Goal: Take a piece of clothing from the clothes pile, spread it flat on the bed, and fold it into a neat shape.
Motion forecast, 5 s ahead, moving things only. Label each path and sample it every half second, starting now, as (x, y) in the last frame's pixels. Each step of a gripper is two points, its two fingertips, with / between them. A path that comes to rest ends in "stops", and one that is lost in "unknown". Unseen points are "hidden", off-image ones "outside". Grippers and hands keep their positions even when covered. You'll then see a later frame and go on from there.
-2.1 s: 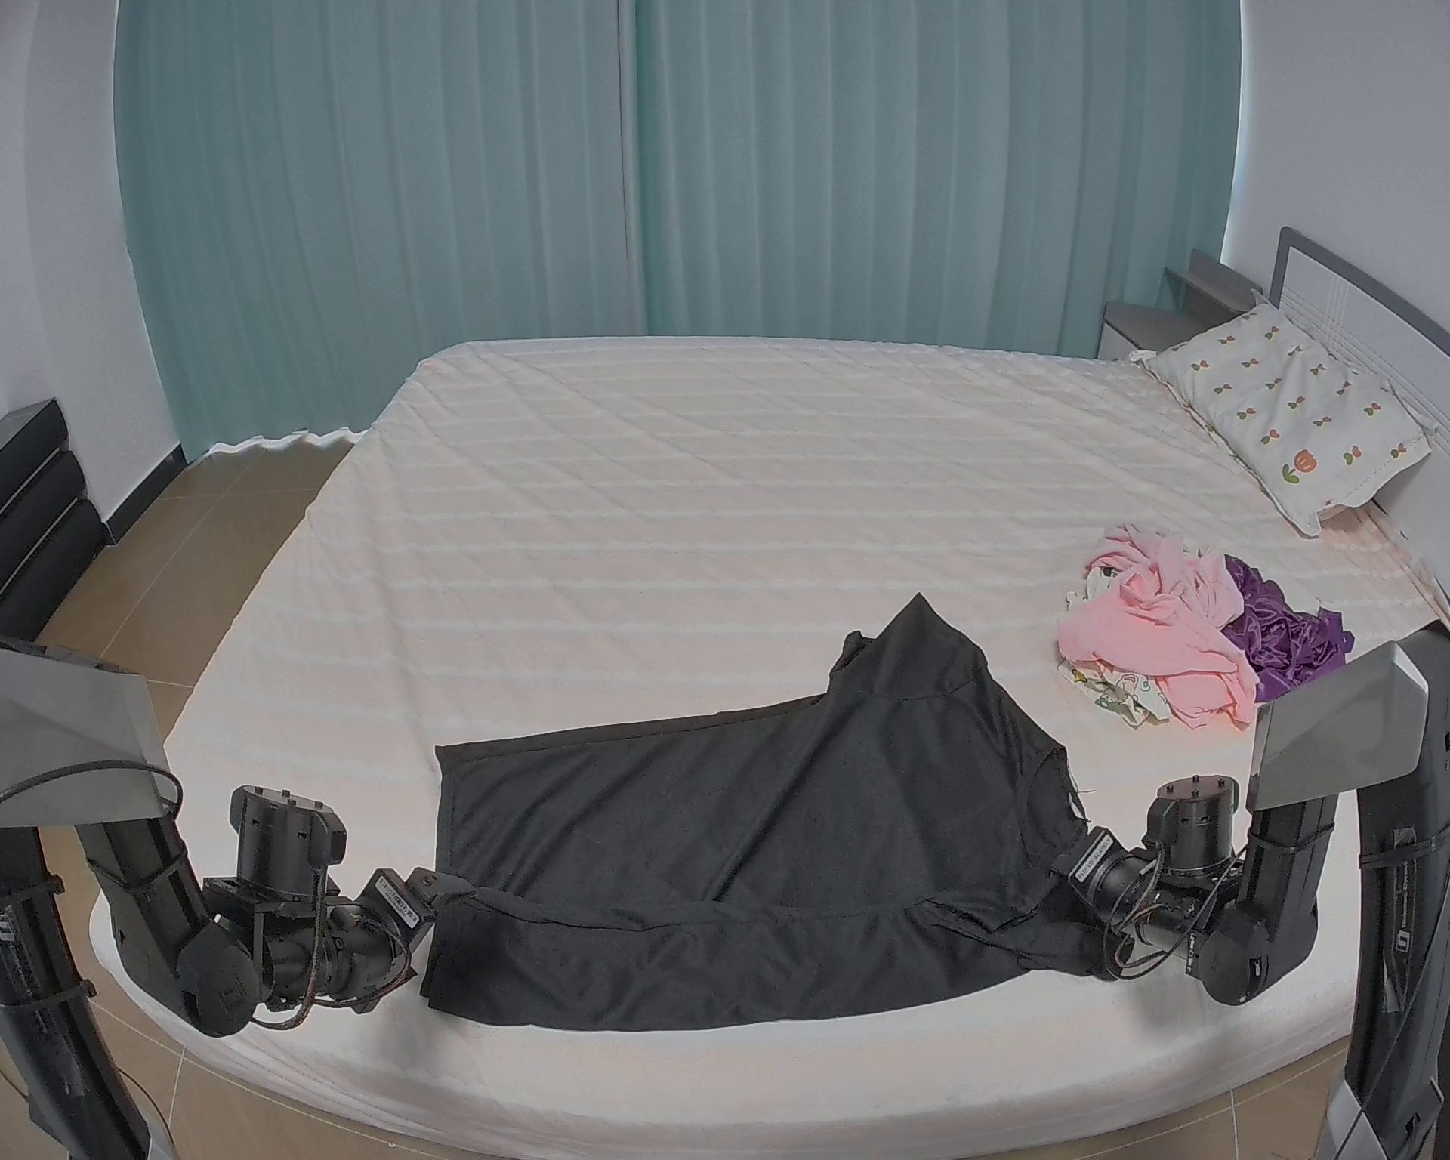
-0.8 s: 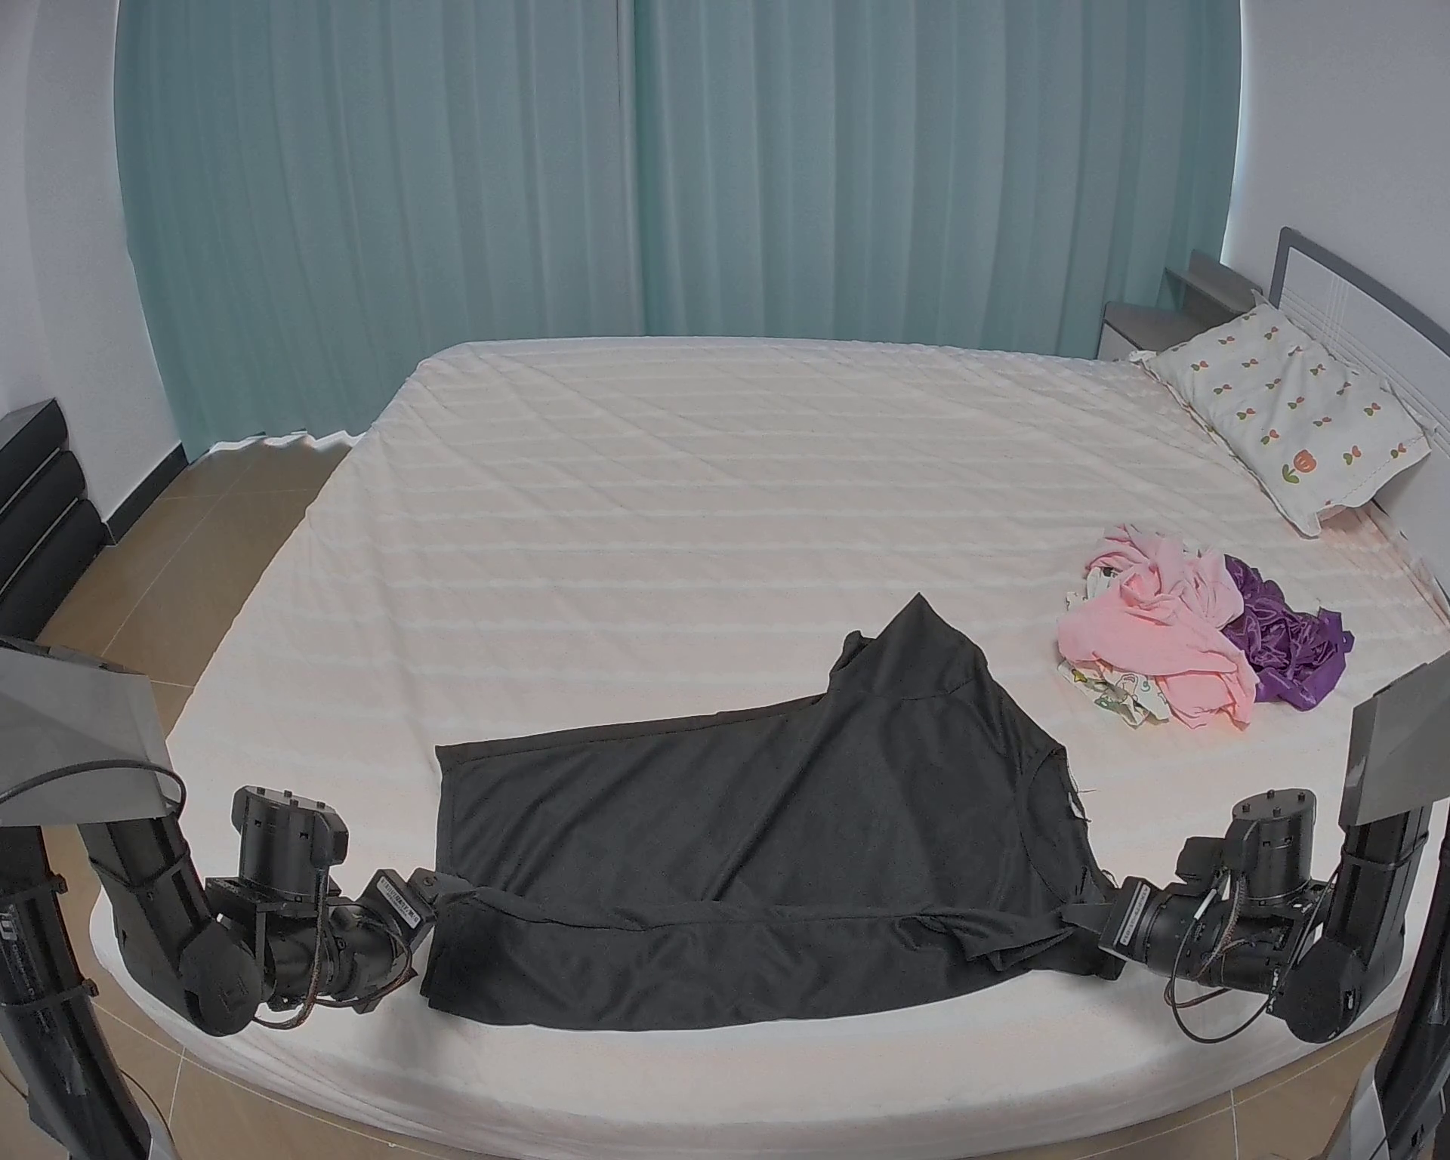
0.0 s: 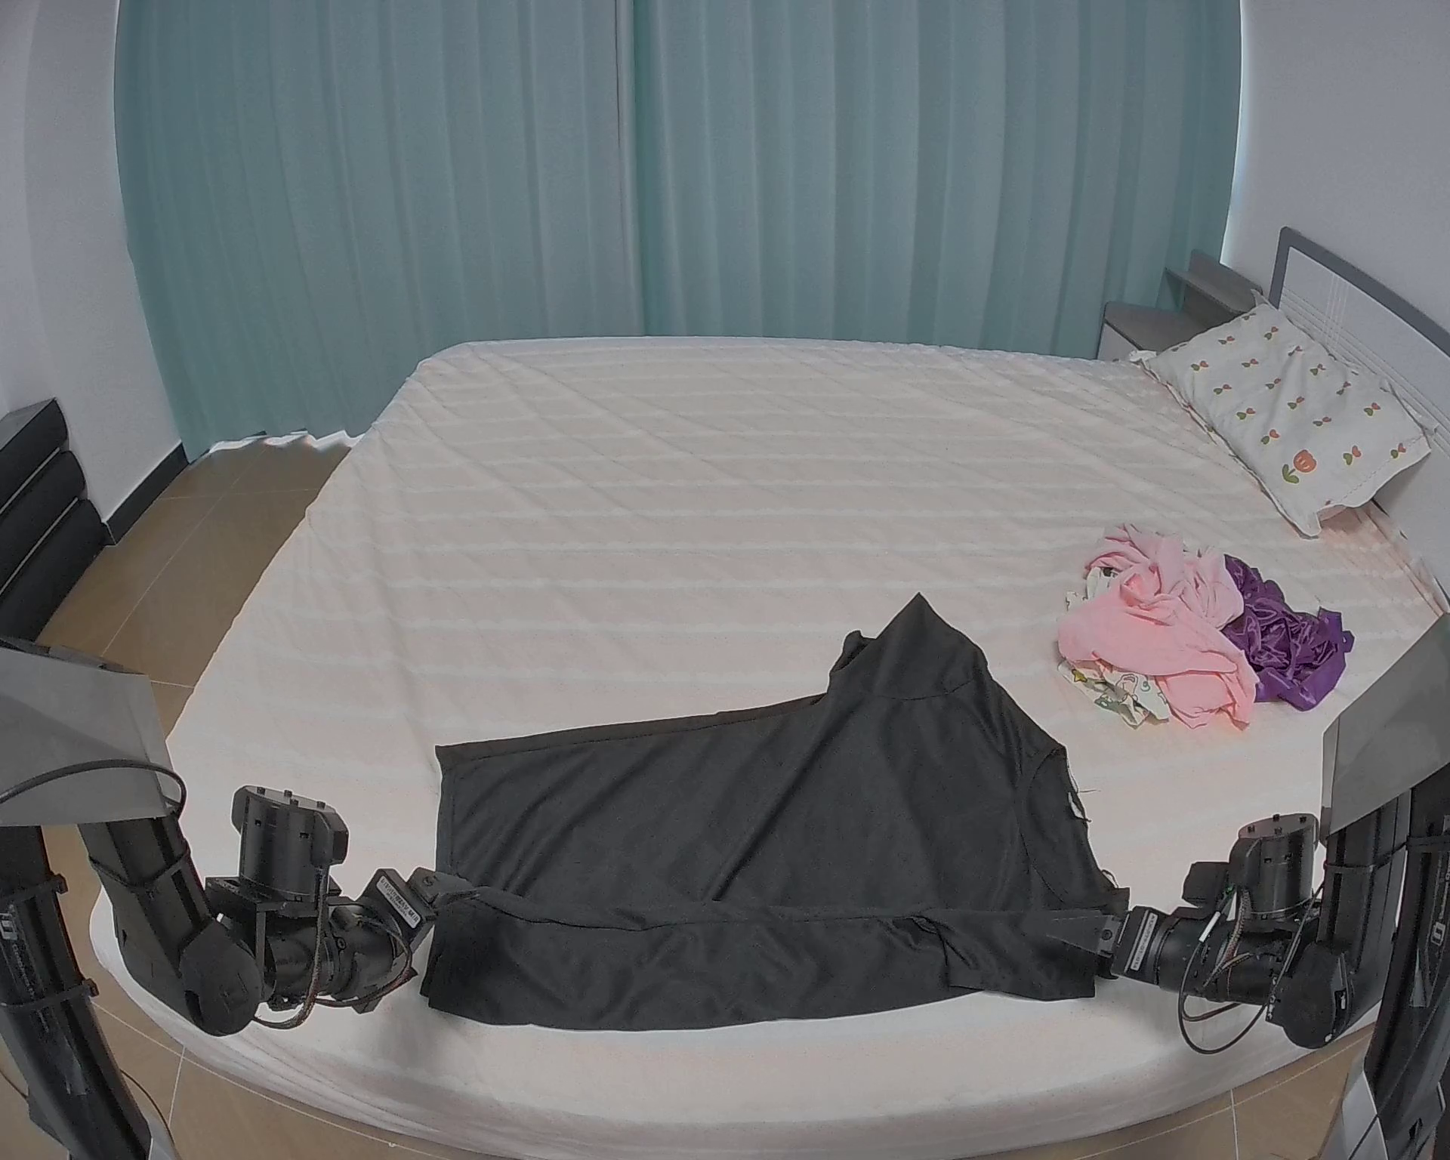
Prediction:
robot's left gripper: (416, 969)/(473, 892) (416, 968)/(473, 891) (414, 969)/(472, 892) (414, 969)/(472, 892) (415, 970)/(473, 893) (421, 936)/(477, 858) (421, 881)/(490, 816) (445, 900)/(503, 854) (449, 882)/(454, 879) (431, 878)/(436, 875) (405, 916)/(411, 913)
robot's right gripper: (1054, 926)/(1118, 949) (1058, 887)/(1113, 927) (1054, 888)/(1084, 911) (1082, 900)/(1085, 903) (1099, 884)/(1102, 886) (1095, 882)/(1097, 885) (1092, 884)/(1095, 887) (1090, 886)/(1093, 889) (1090, 884)/(1093, 886) (1101, 854)/(1104, 857) (1113, 842)/(1116, 844)

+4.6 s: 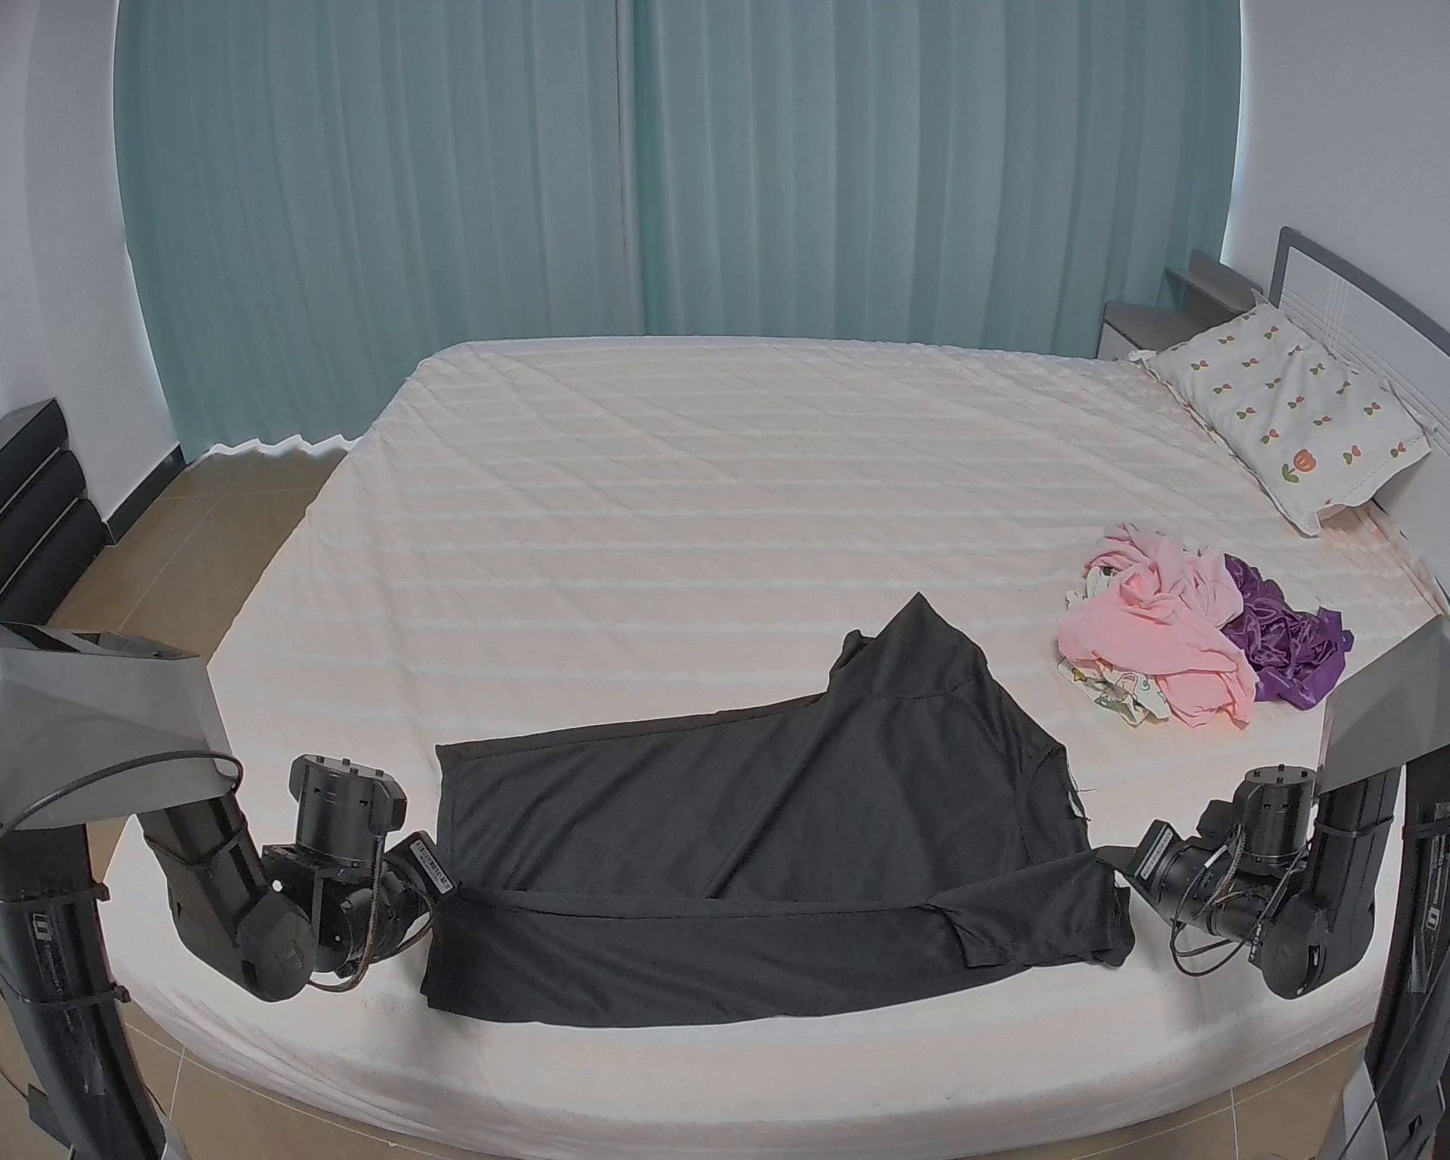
robot's left gripper: (427, 879)/(431, 876) (402, 920)/(408, 918) (412, 939)/(418, 937) (409, 910)/(414, 907) (428, 901)/(433, 899) (435, 888)/(440, 885) (406, 912)/(476, 868) (387, 900)/(455, 843) (371, 884)/(431, 819) stops
robot's right gripper: (1103, 851)/(1105, 854) (1117, 837)/(1120, 840) (1128, 821)/(1131, 824) (1112, 831)/(1115, 833) (1100, 824)/(1102, 827) (1092, 830)/(1094, 833) (1080, 833)/(1098, 855) (1092, 800)/(1133, 856) stops

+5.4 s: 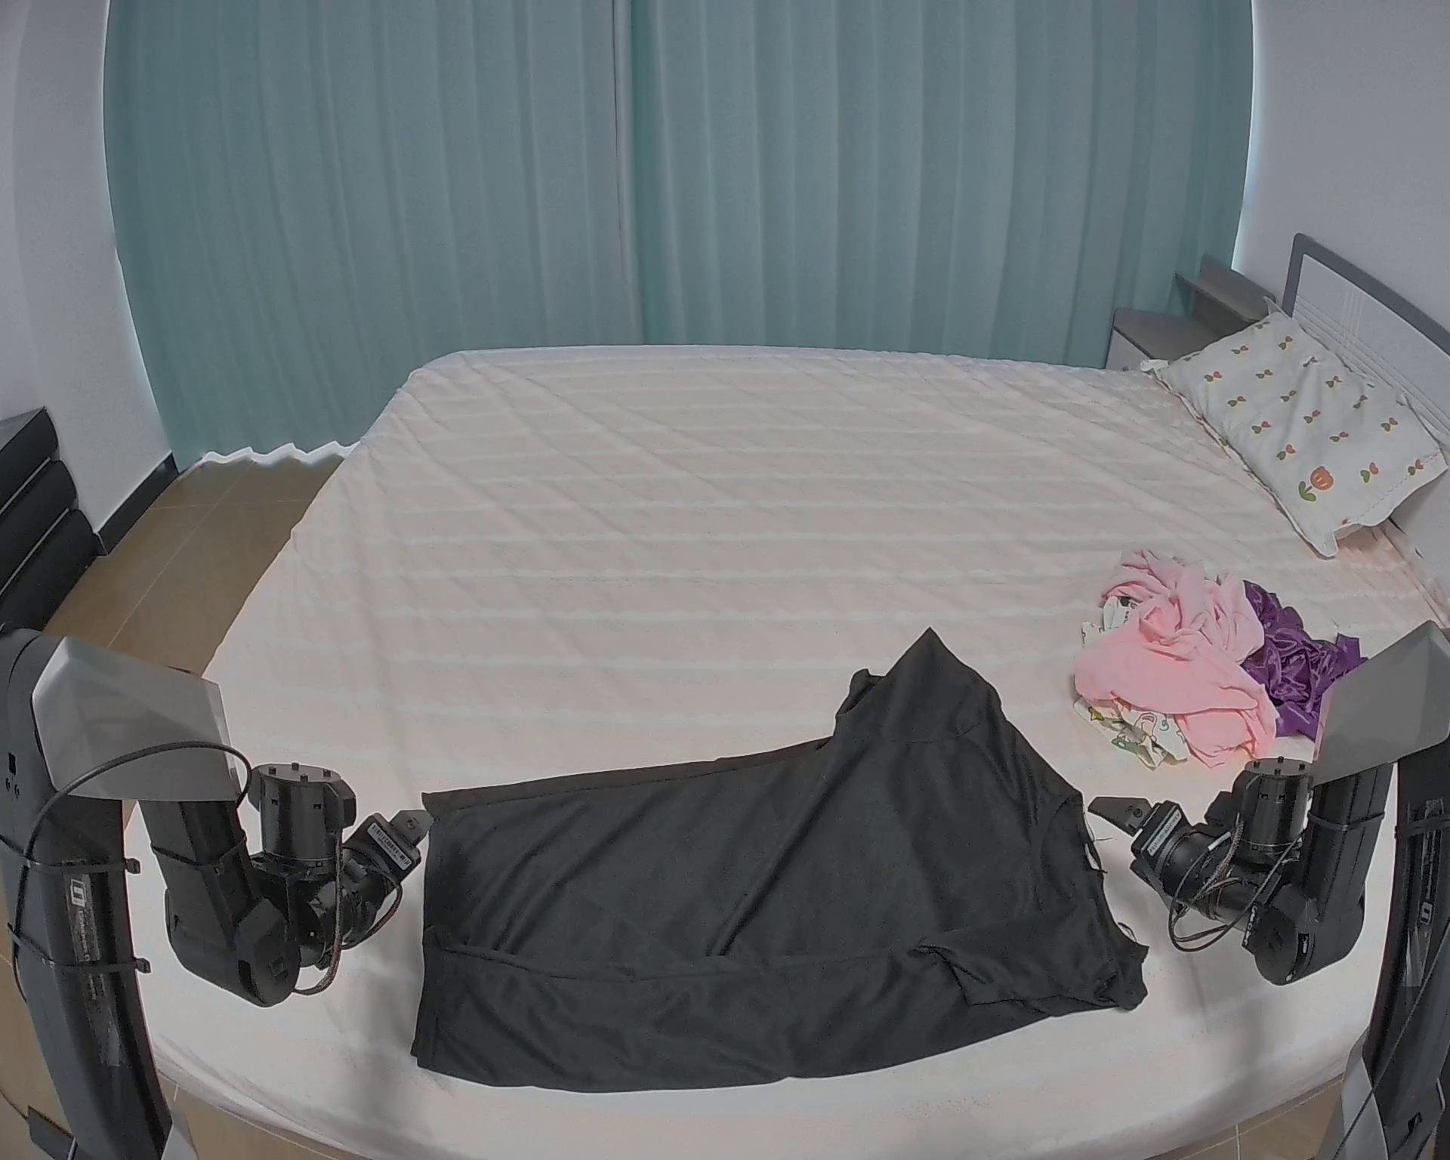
black T-shirt: (786, 895) (776, 902) (766, 912) stops
robot's left gripper: (366, 884)/(427, 819) (367, 886)/(428, 822) (378, 882)/(441, 818) (396, 834)/(456, 771) (395, 843)/(456, 784) (415, 822)/(424, 813) (407, 807)/(410, 804) stops
robot's right gripper: (1096, 803)/(1135, 862) (1095, 805)/(1135, 863) (1091, 808)/(1132, 866) (1089, 814)/(1130, 871) (1089, 817)/(1130, 874) (1086, 819)/(1127, 876) (1086, 819)/(1127, 876) (1082, 815)/(1128, 867) (1002, 762)/(1066, 789) (951, 712)/(1025, 726) (923, 709)/(995, 720)

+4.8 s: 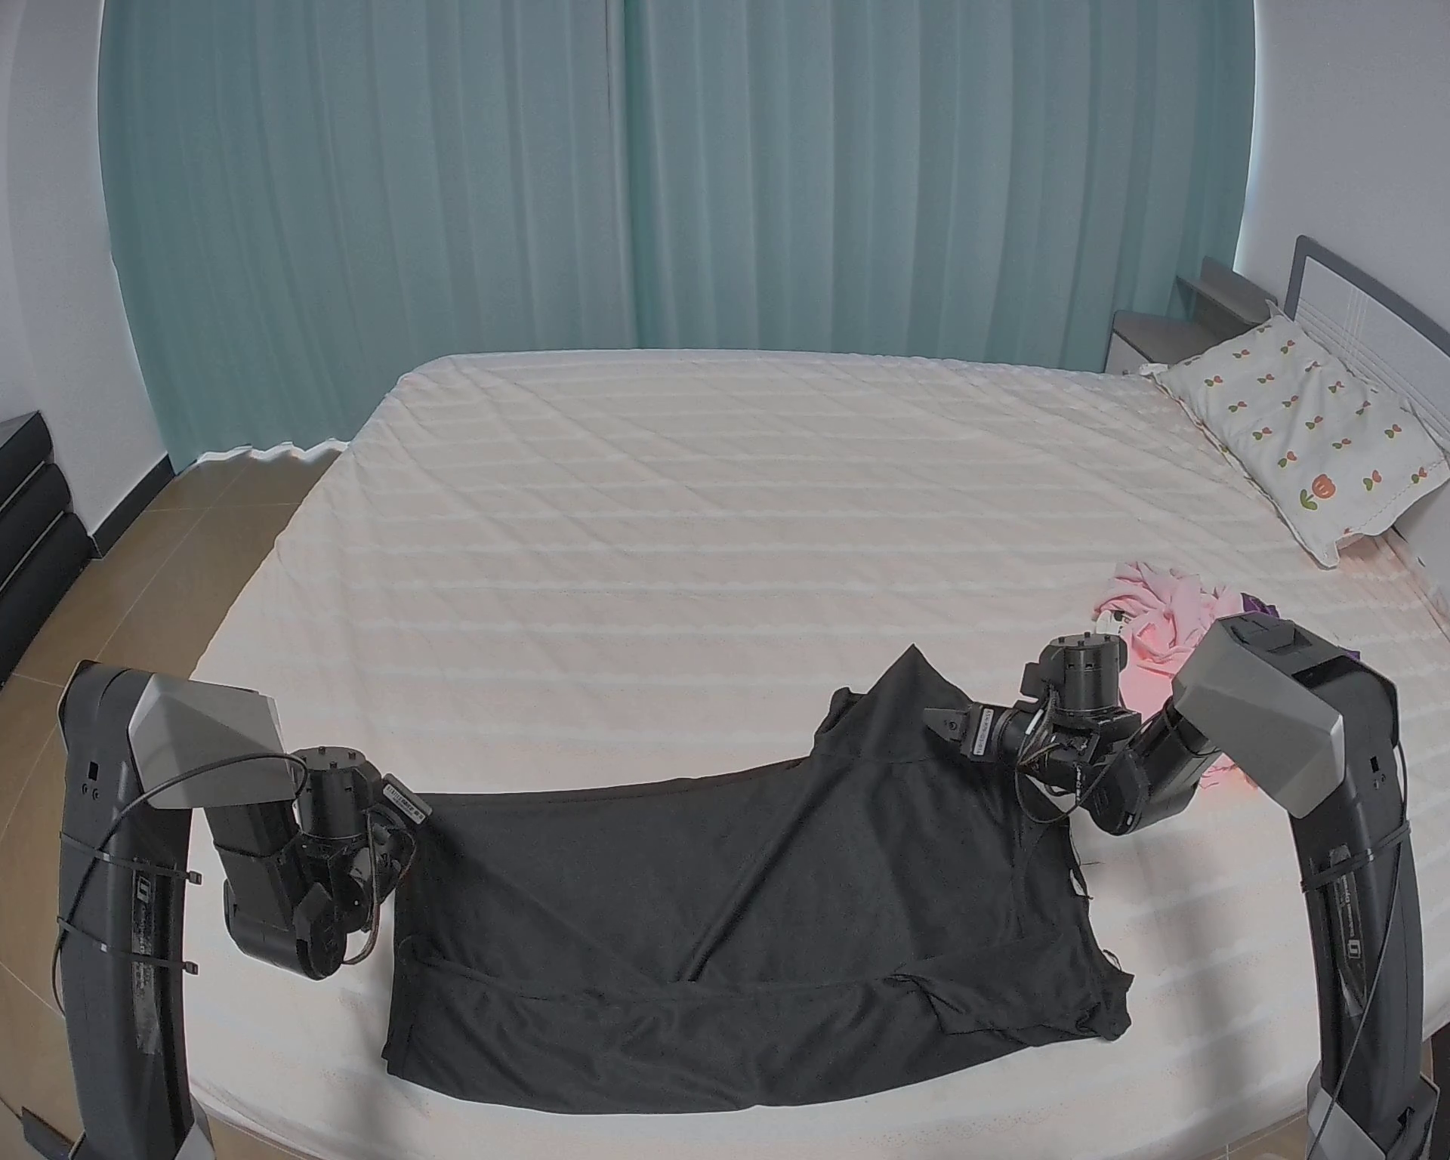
black T-shirt: (764, 918) (764, 918) (764, 916) (760, 908) (748, 897) (742, 891) (742, 890) (743, 890) (742, 899) (745, 925) (754, 954)
robot's left gripper: (396, 804)/(399, 800) (398, 811)/(401, 807) (397, 809)/(400, 806) (377, 791)/(381, 788) (364, 757)/(367, 754) (349, 745)/(353, 742) (346, 750)/(350, 747) (346, 739)/(350, 735) (342, 749)/(346, 746) (336, 790)/(340, 787) (351, 863)/(356, 860)
robot's right gripper: (930, 713)/(1003, 724) (955, 707)/(972, 711) (979, 716)/(983, 717) (1001, 696)/(1005, 698) (1018, 687)/(1021, 688) (1016, 684)/(1020, 686) (1041, 703)/(1044, 705) (1048, 686)/(1052, 688) (1054, 711)/(1058, 713) (1060, 771)/(1064, 773) (1060, 842)/(1063, 843)

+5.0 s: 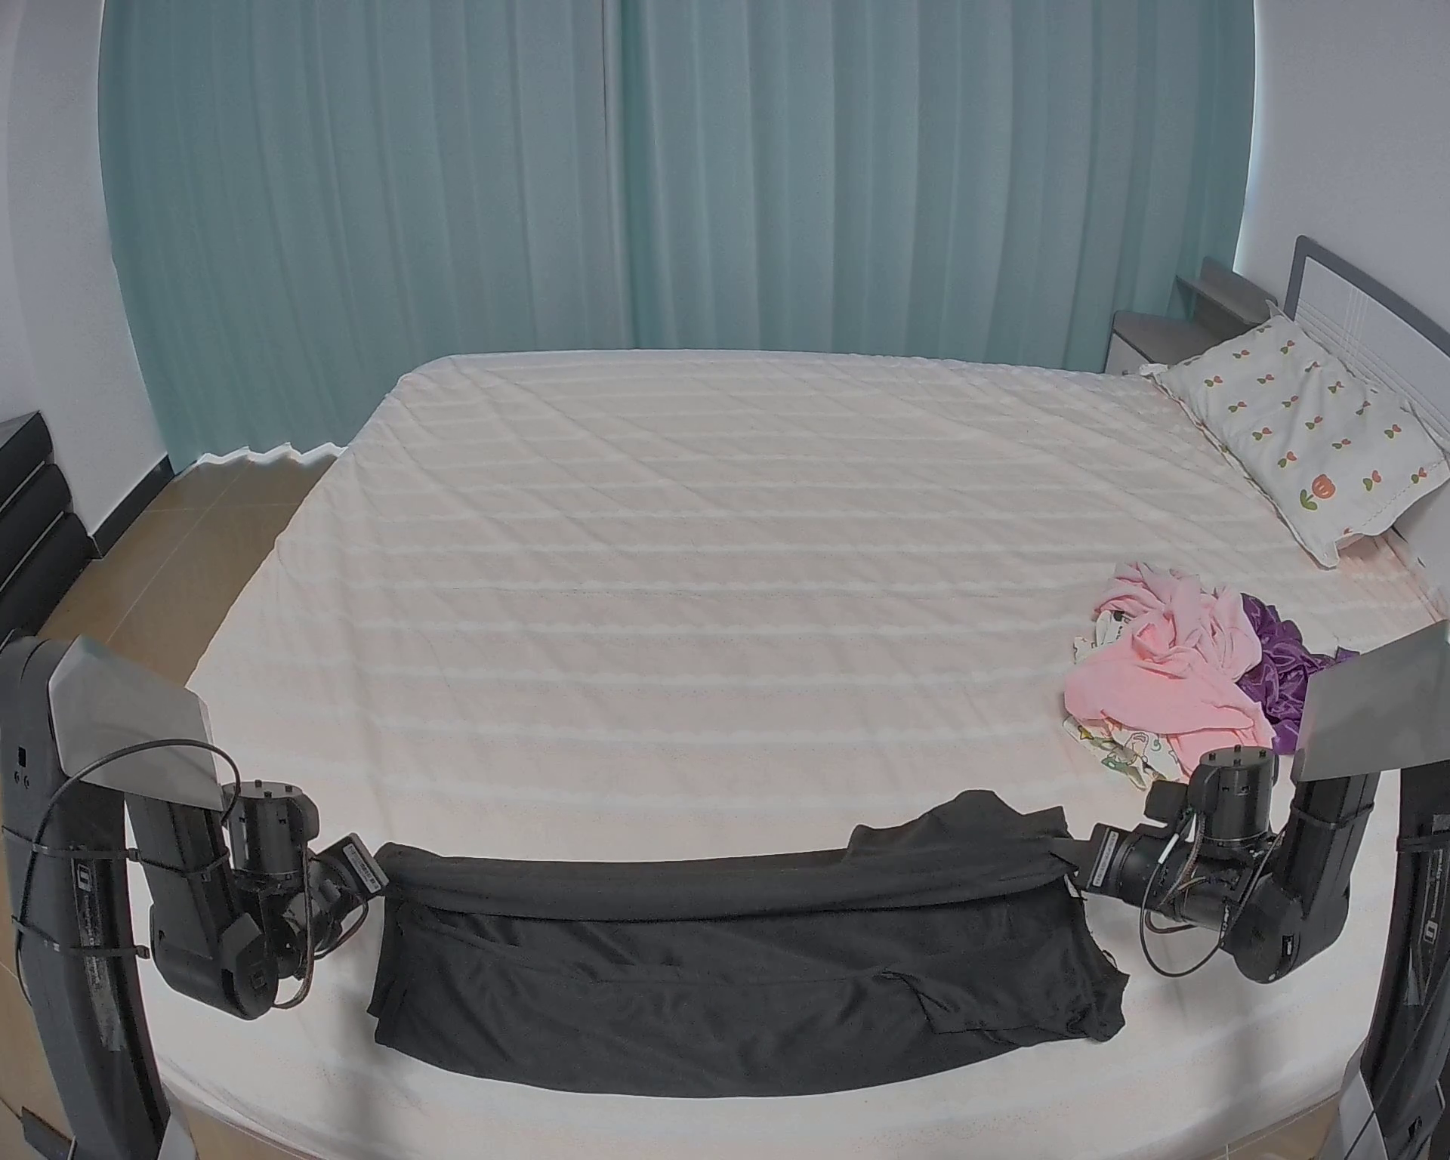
robot's left gripper: (351, 863)/(356, 860) (365, 903)/(370, 900) (336, 949)/(406, 906) (325, 919)/(366, 844) (360, 923)/(392, 840) (367, 937)/(405, 857) (369, 941)/(407, 863) (369, 942)/(408, 864) (365, 927)/(418, 860) (385, 901)/(394, 890) (373, 897)/(376, 893)
robot's right gripper: (1060, 842)/(1063, 843) (1055, 898)/(1058, 898) (1029, 879)/(1090, 905) (1013, 827)/(1067, 867) (987, 850)/(1041, 888) (1015, 898)/(1019, 901) (1034, 933)/(1038, 935) (1021, 895)/(1078, 932) (1034, 867)/(1085, 911) (1036, 861)/(1087, 906) (1052, 853)/(1100, 899)

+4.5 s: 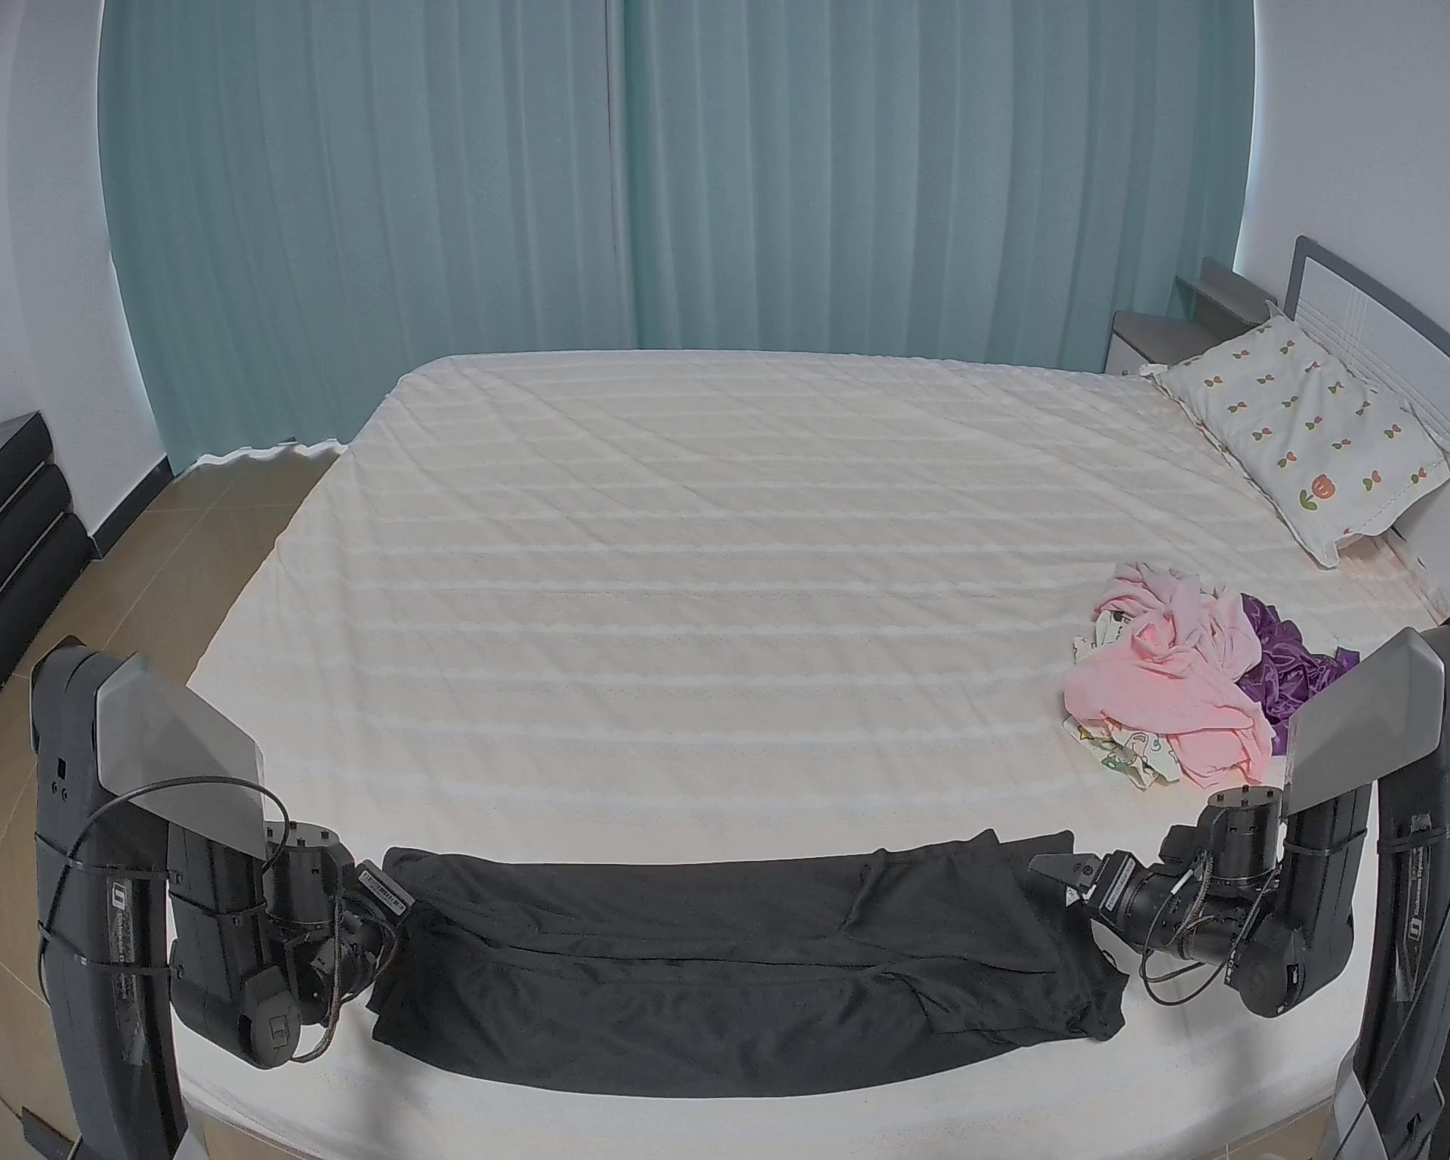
black T-shirt: (750, 965) (750, 965) (750, 965) (750, 965) (750, 965) (750, 965) (750, 965) (750, 965) (750, 965) (750, 927) (750, 920)
robot's left gripper: (385, 901)/(394, 890) (373, 897)/(376, 893) (371, 918)/(374, 915) (335, 952)/(389, 881) (327, 860)/(381, 791) (367, 841)/(433, 792) (363, 875)/(430, 830) (331, 909)/(394, 844) (373, 939)/(432, 864) (389, 930)/(447, 854) (391, 894)/(447, 818)
robot's right gripper: (1036, 861)/(1087, 906) (1052, 853)/(1100, 899) (1061, 820)/(1103, 873) (1057, 815)/(1097, 869) (1046, 821)/(1088, 875) (1041, 828)/(1083, 880) stops

